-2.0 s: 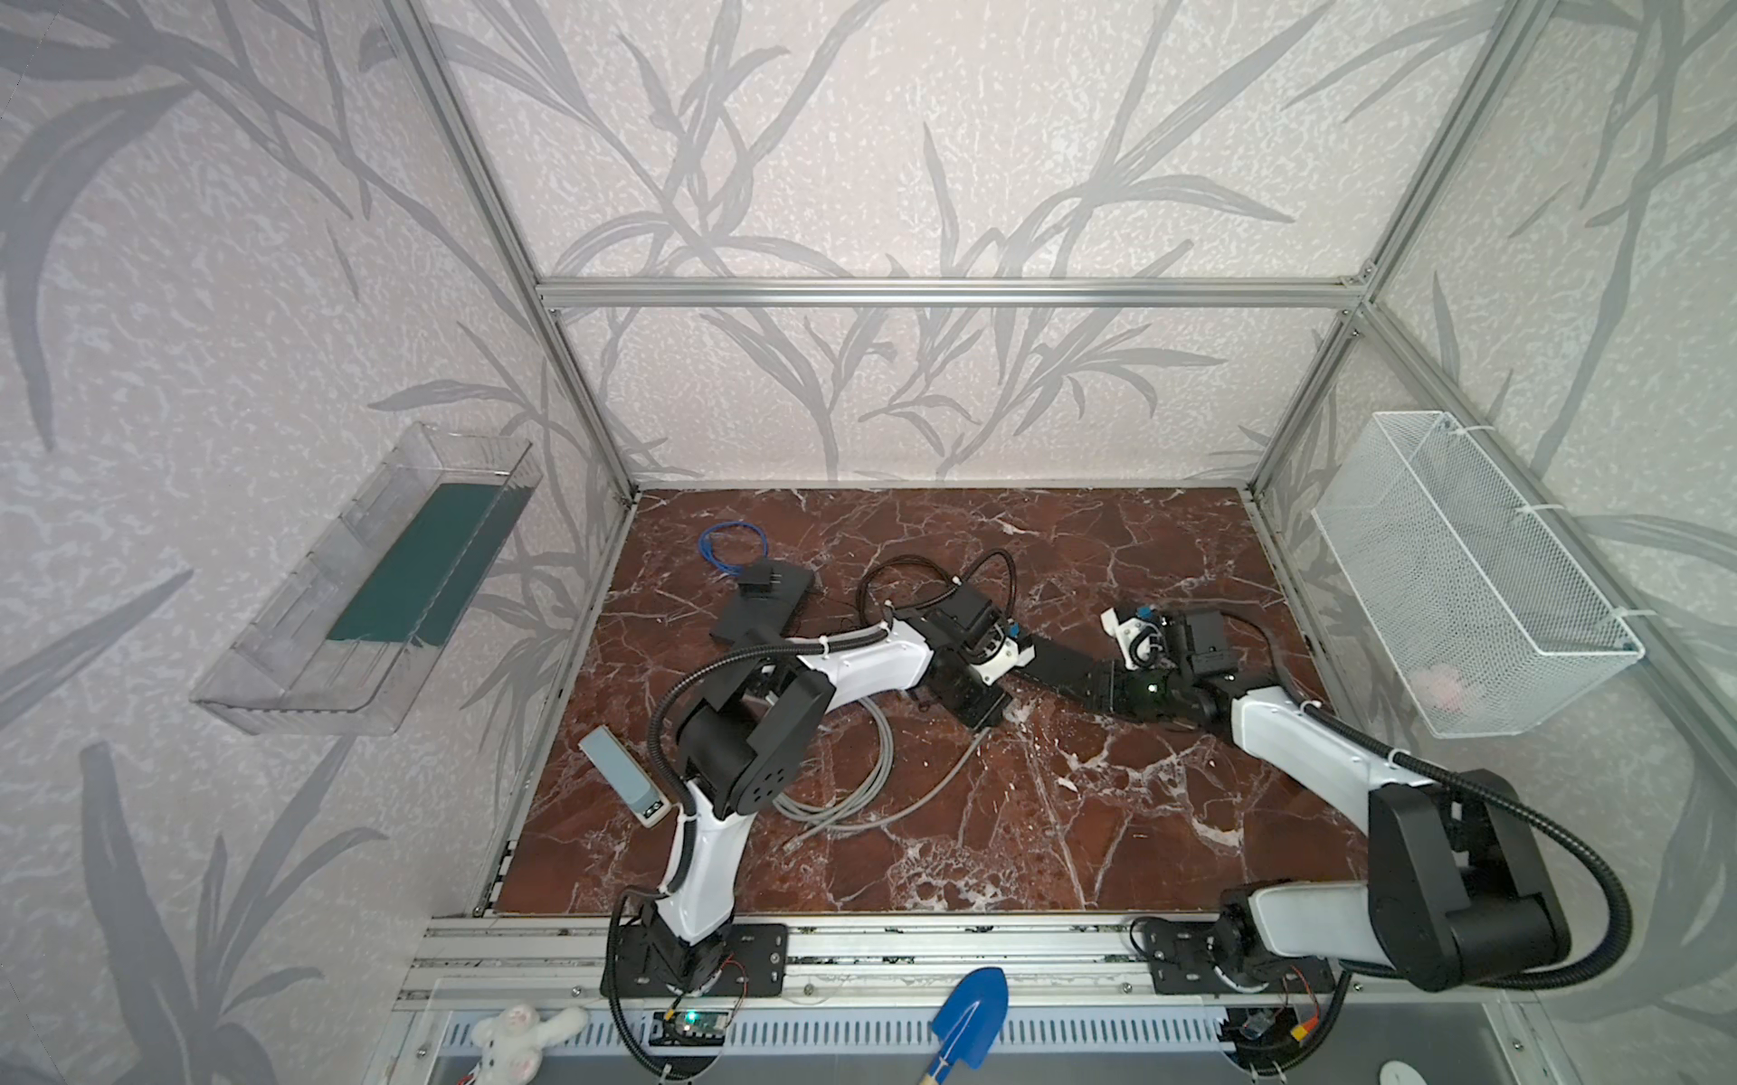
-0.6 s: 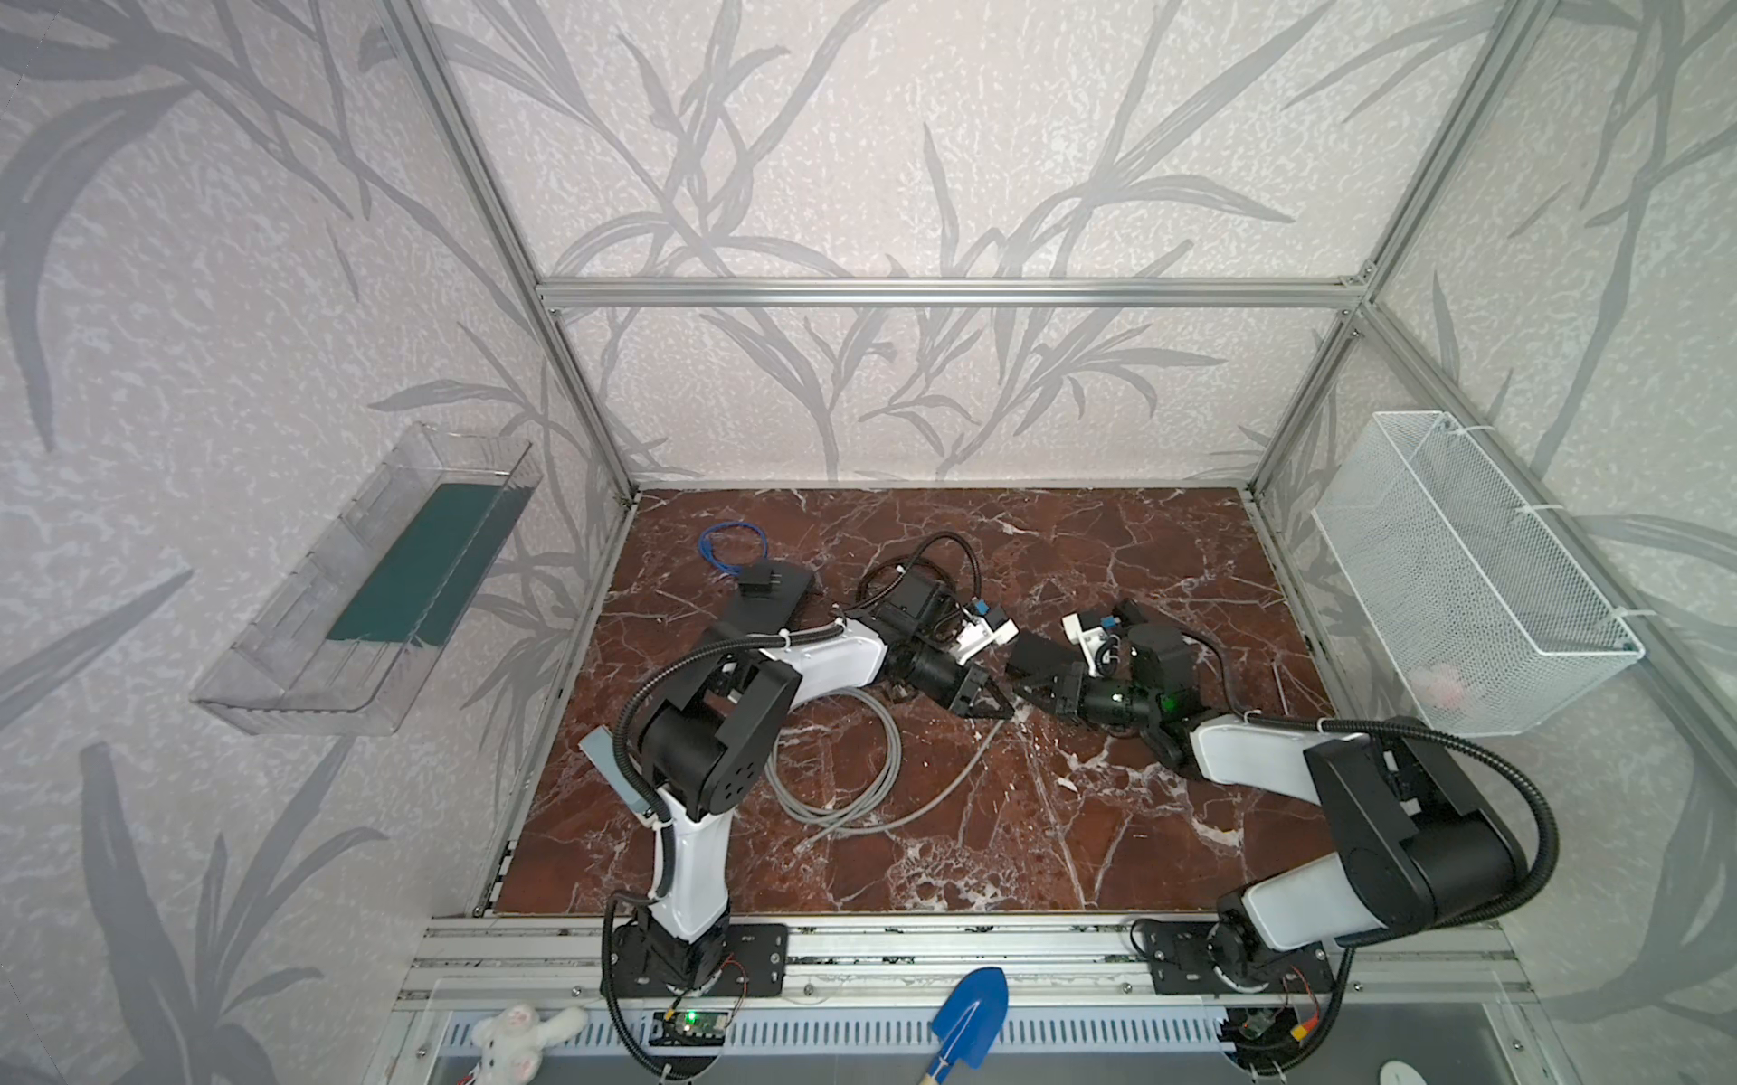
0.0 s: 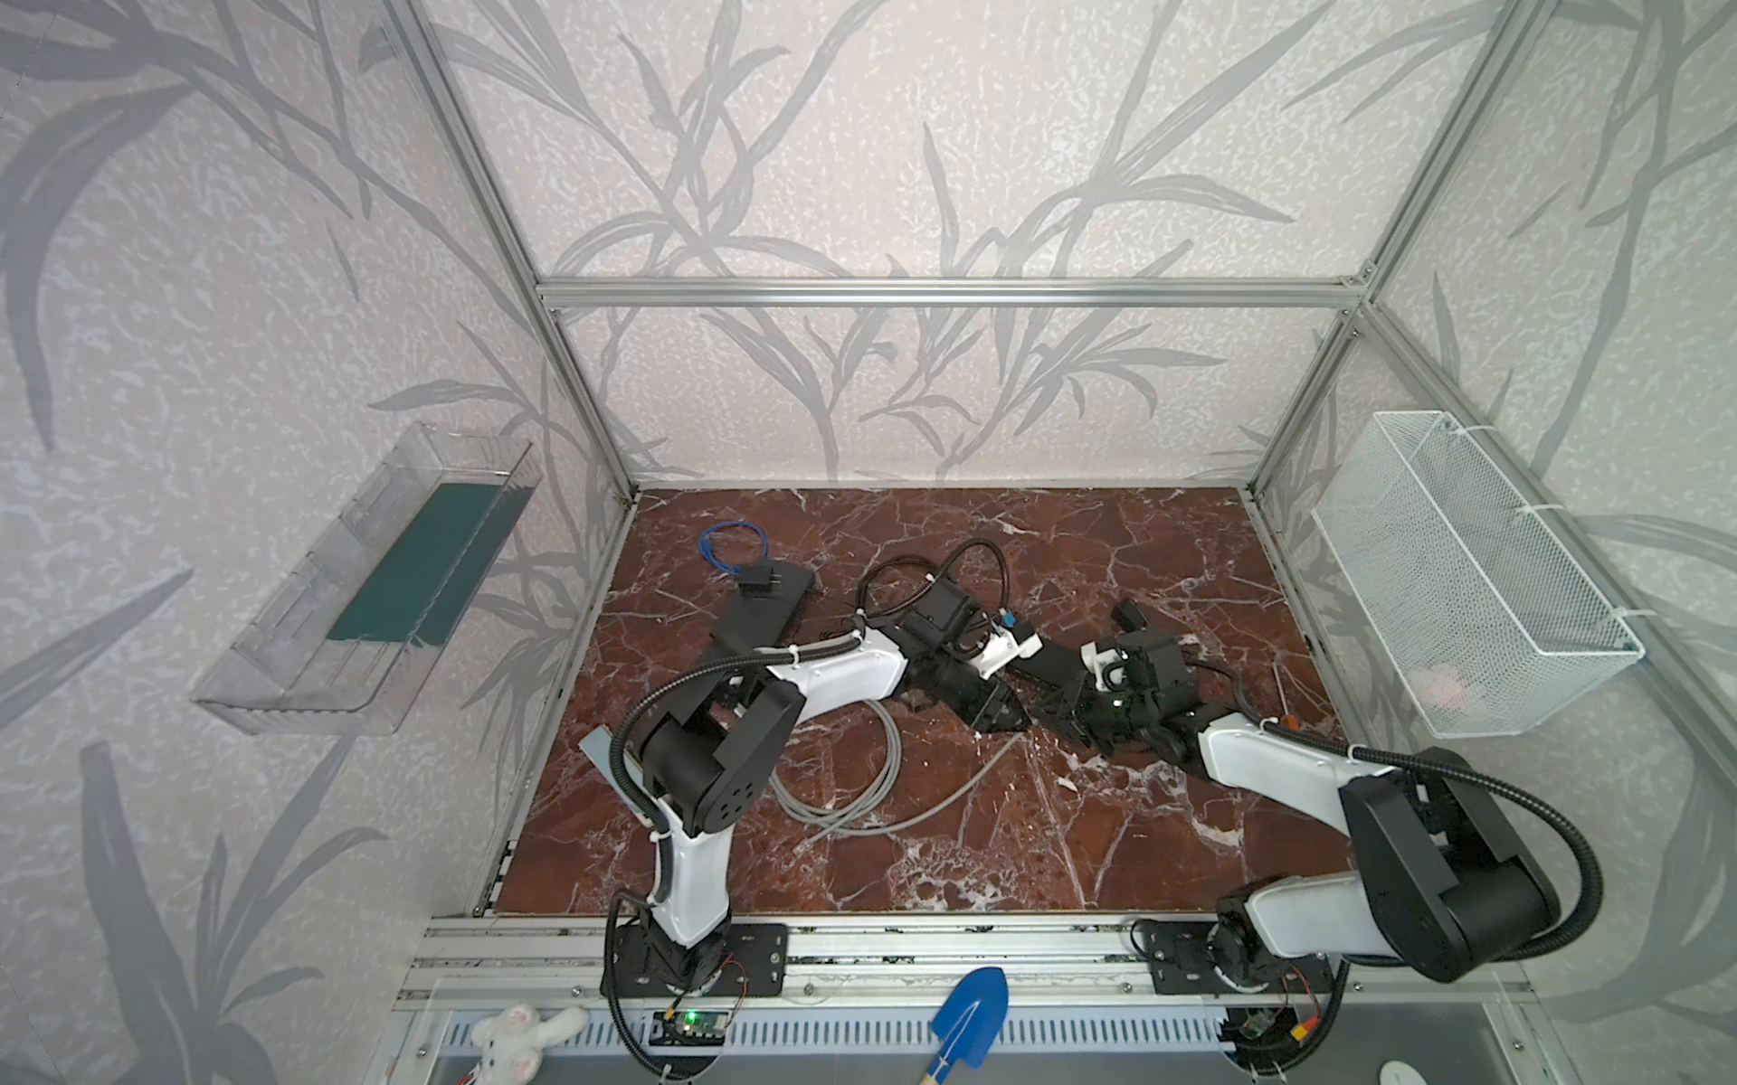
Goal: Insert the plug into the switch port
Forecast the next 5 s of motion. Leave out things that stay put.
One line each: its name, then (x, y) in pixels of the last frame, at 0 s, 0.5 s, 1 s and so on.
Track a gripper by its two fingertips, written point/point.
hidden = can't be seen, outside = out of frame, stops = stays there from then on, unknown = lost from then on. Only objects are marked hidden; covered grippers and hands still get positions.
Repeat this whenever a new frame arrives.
robot's left gripper: (1020, 719)/(1030, 728) (1016, 733)/(1026, 745) (1025, 727)/(1029, 732) (1027, 728)/(1028, 730) (1014, 711)/(1014, 712) (999, 693)/(1000, 694) (999, 680)/(1000, 681) (1004, 684)/(1004, 684) (1001, 689)/(1002, 690) (996, 713)/(997, 713) (1005, 699)/(1007, 700)
robot's right gripper: (1029, 712)/(1033, 715) (1025, 708)/(1027, 712) (1025, 712)/(1027, 715) (1040, 676)/(1054, 692) (1041, 648)/(1062, 651) (1042, 646)/(1060, 648) (1040, 637)/(1055, 638) (1049, 654)/(1064, 658) (1059, 653)/(1075, 655) (1050, 627)/(1072, 629) (1039, 647)/(1061, 650)

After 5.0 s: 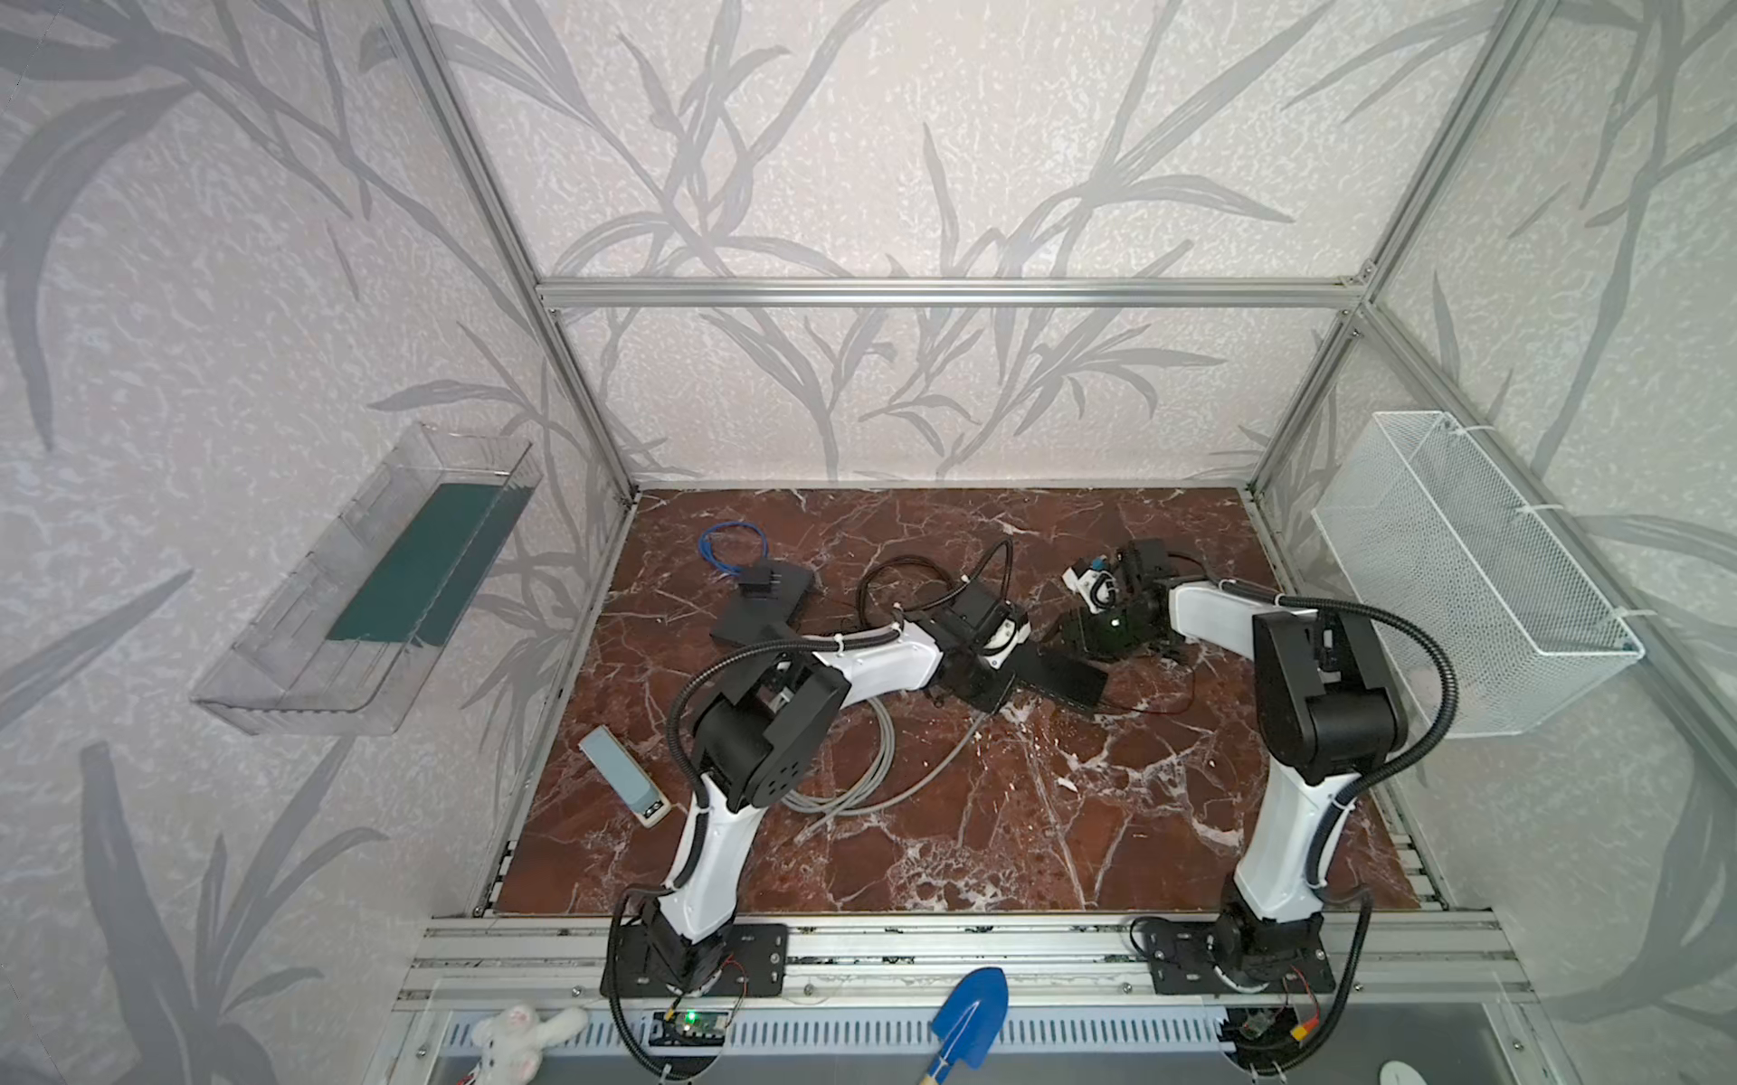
robot's left gripper: (1005, 699)/(1007, 700) (1007, 691)/(1008, 692) (1000, 688)/(1002, 688) (994, 687)/(995, 688) (999, 682)/(1000, 684) (993, 675)/(995, 677) (991, 674)/(991, 675) (985, 668)/(986, 670) (994, 683)/(994, 684) stops

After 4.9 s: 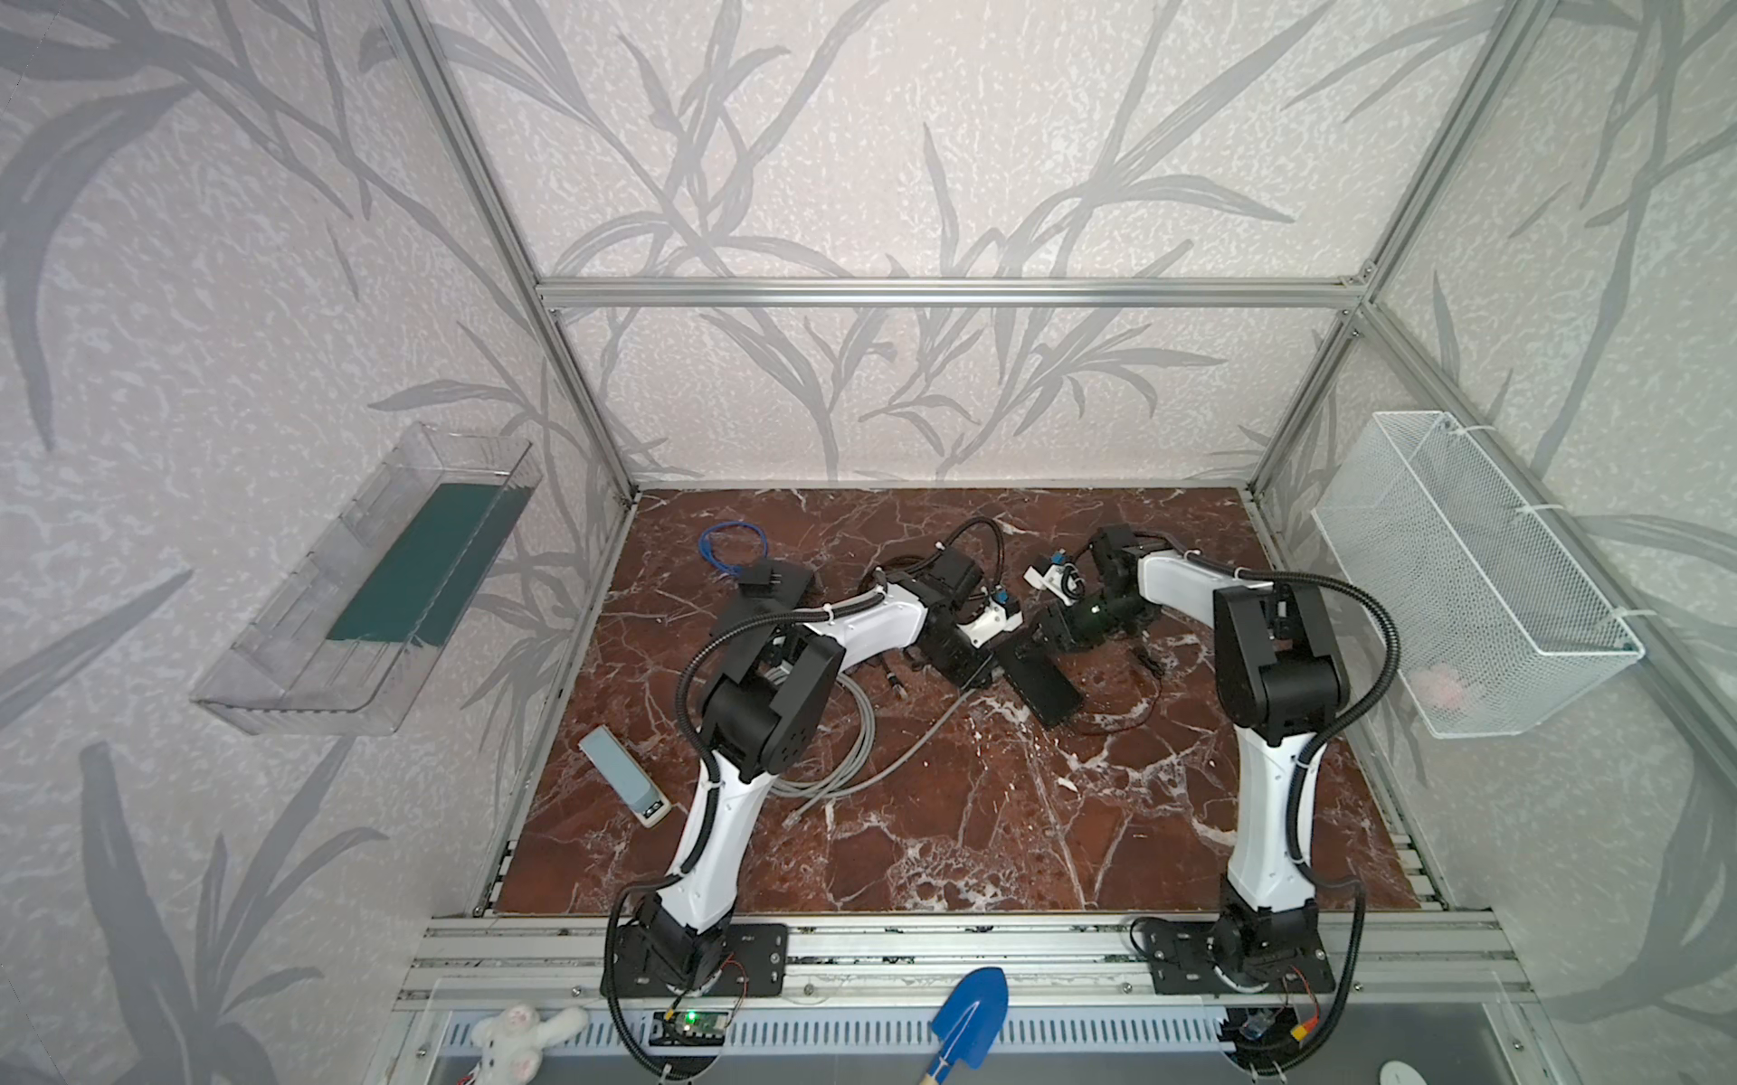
robot's left gripper: (991, 685)/(992, 686) (992, 685)/(993, 686) (997, 685)/(998, 686) (1006, 683)/(1007, 684) (1007, 682)/(1008, 683) (1008, 682)/(1009, 682) (1016, 671)/(1030, 680) (935, 579)/(961, 591) (857, 569)/(885, 576) (875, 649)/(901, 653) (879, 672)/(904, 671)
robot's right gripper: (1016, 654)/(1030, 654) (1016, 654)/(1030, 654) (1019, 654)/(1032, 655) (1022, 658)/(1035, 657) (1021, 660)/(1032, 658) (1013, 651)/(1023, 645) (1049, 647)/(1066, 652) (1057, 630)/(1075, 635) (1023, 646)/(1042, 643) (1010, 659)/(1030, 656) (1013, 666)/(1032, 663)

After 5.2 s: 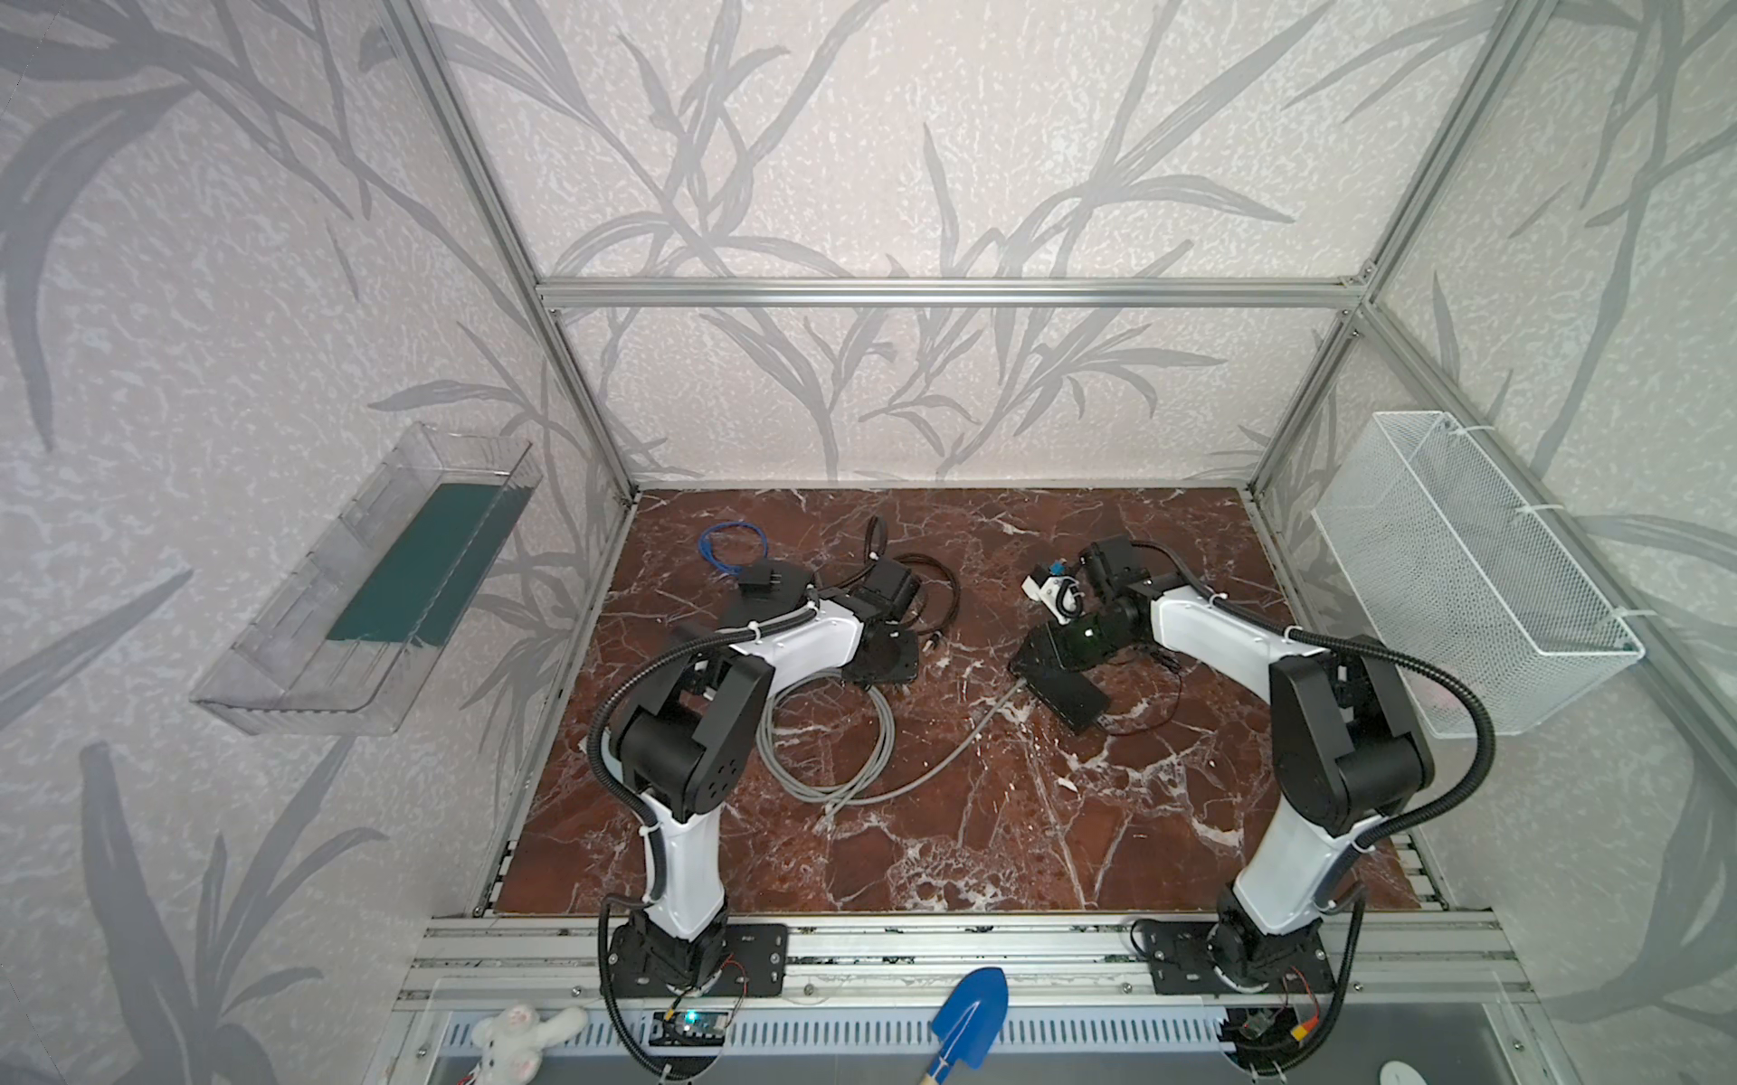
coiled black cable: (909, 597) (909, 597) (911, 597) (940, 597) (961, 598) (972, 594) (972, 594) (954, 598) (925, 628) stops
robot's left gripper: (883, 673)/(908, 672) (880, 668)/(907, 664) (891, 677)/(916, 671) (904, 675)/(913, 673) (919, 668)/(922, 667) (944, 640)/(946, 639) (944, 638)/(947, 637) (936, 639)/(946, 635) (933, 617)/(941, 627) (960, 695)/(961, 710) (982, 697)/(983, 711)
robot's right gripper: (1013, 666)/(1032, 663) (1014, 668)/(1033, 665) (1014, 670)/(1033, 667) (1015, 666)/(1033, 663) (1012, 669)/(1029, 666) (957, 666)/(970, 666) (938, 660)/(948, 662) (947, 670)/(951, 670) (978, 704)/(982, 701) (998, 710)/(1000, 706) (1007, 708)/(1009, 705)

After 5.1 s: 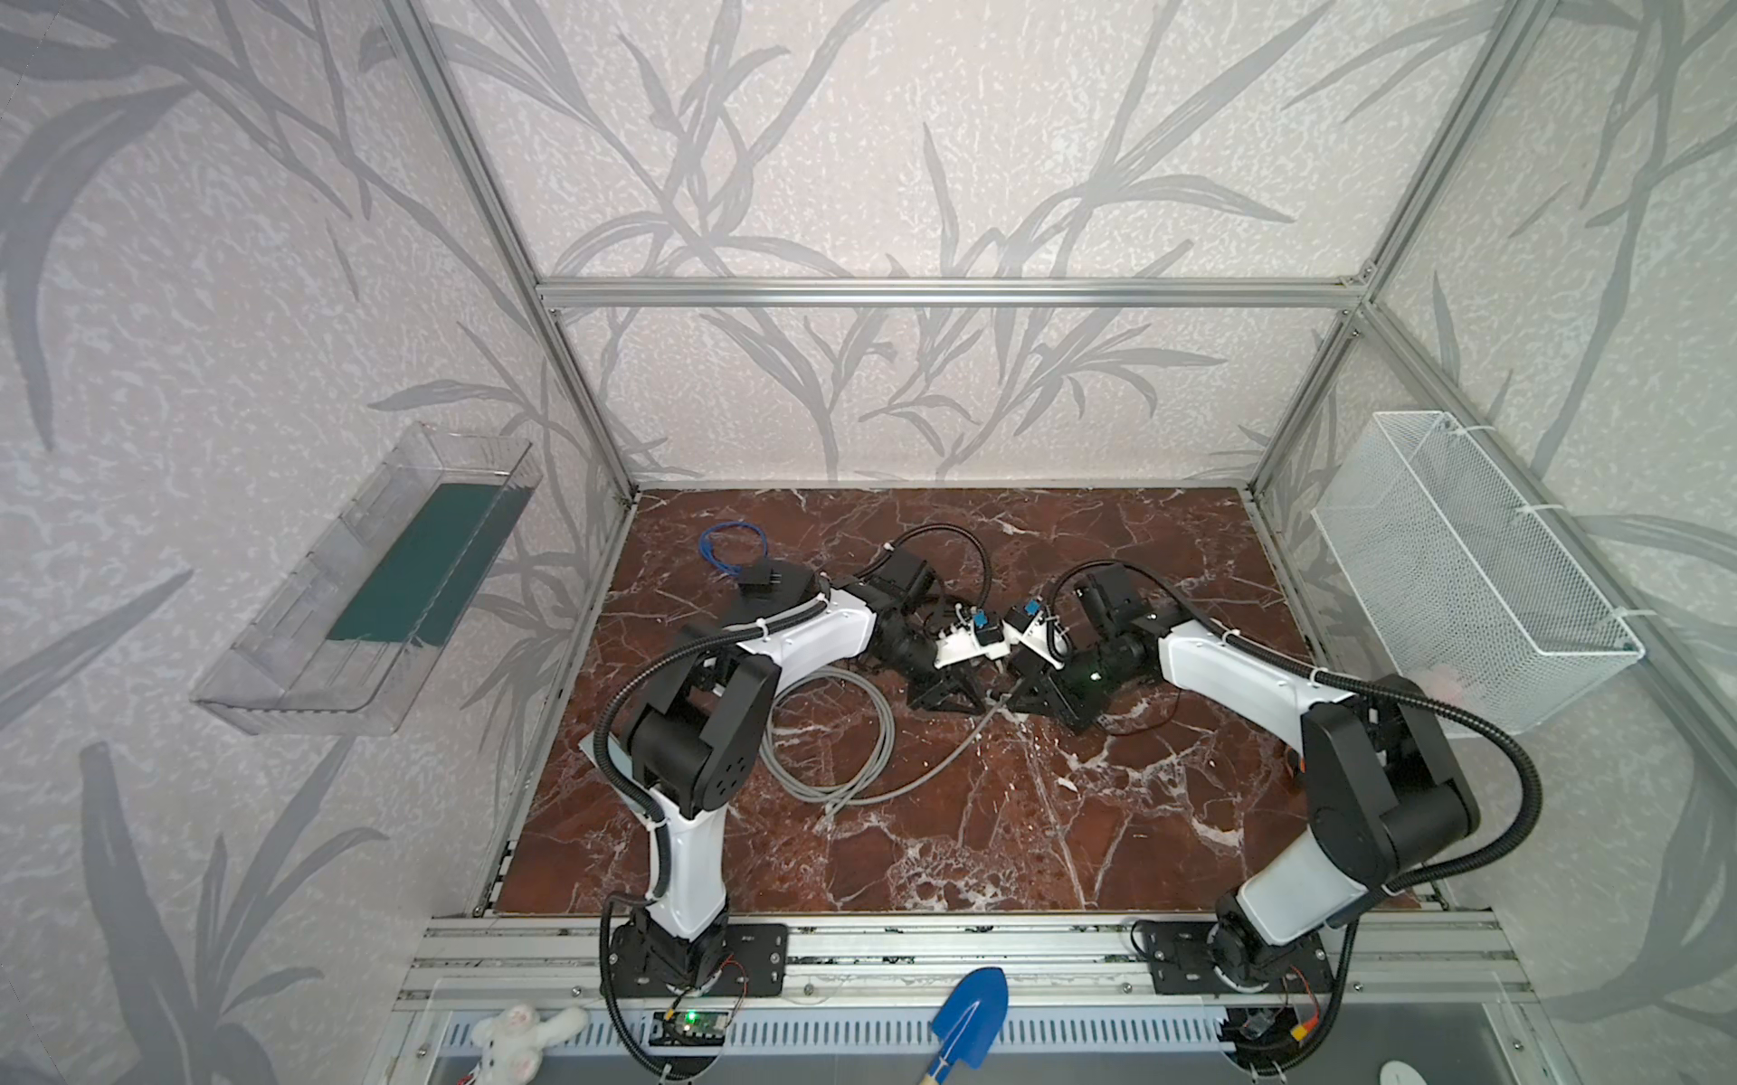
robot's right gripper: (1007, 708)/(1009, 704) (1001, 712)/(1003, 708) (1003, 712)/(1005, 708) (1005, 706)/(1007, 703) (1021, 693)/(1035, 689) (1013, 666)/(1021, 676) stops

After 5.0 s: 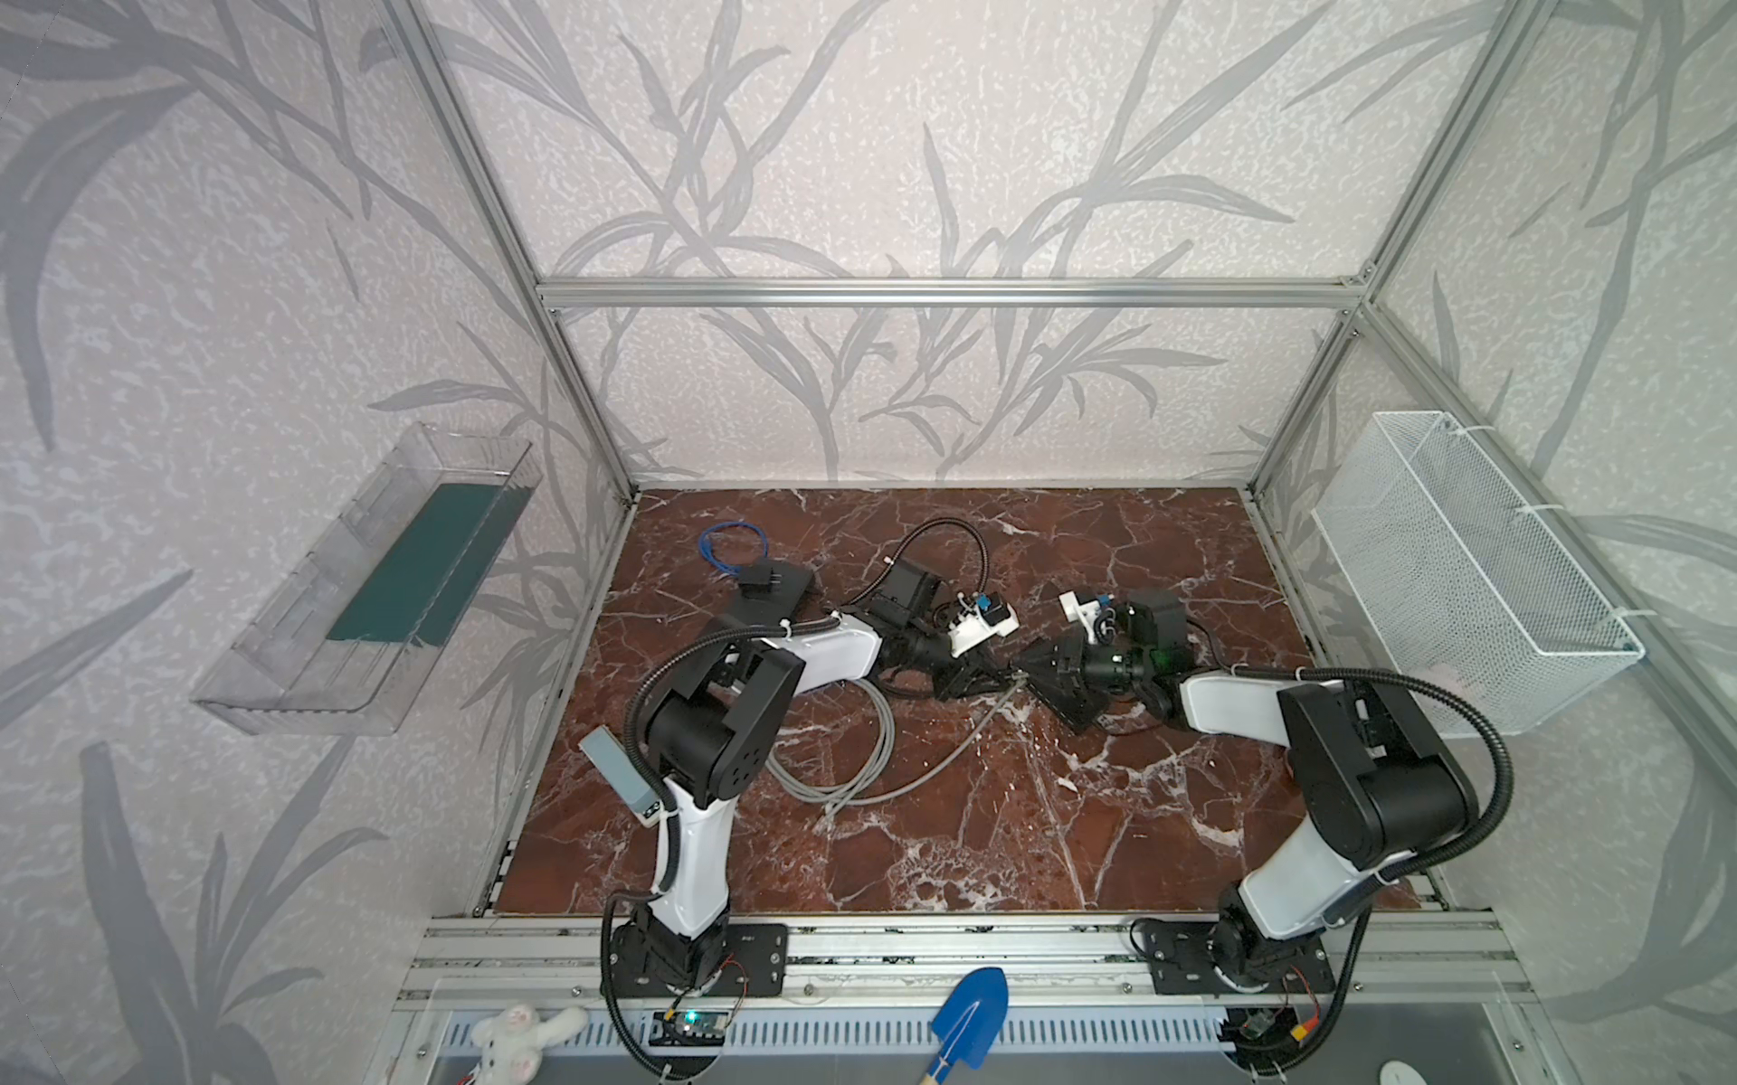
coiled black cable: (920, 656) (920, 656) (920, 656) (928, 665) (931, 675) (947, 693) (965, 712) (964, 717) stops
robot's left gripper: (1003, 671)/(1007, 685) (1004, 671)/(1006, 681) (1006, 687)/(1008, 691) (1017, 717)/(1020, 721) (1023, 725)/(1027, 729) (1036, 703)/(1040, 707) (1040, 738)/(1045, 741) stops
robot's right gripper: (1013, 664)/(1014, 666) (1013, 662)/(1014, 663) (1048, 658)/(1054, 668) (1084, 659)/(1103, 668) (1080, 662)/(1102, 668) (1070, 652)/(1093, 657) (1064, 659)/(1087, 665) (1058, 661)/(1079, 667) (1057, 675)/(1077, 681) stops

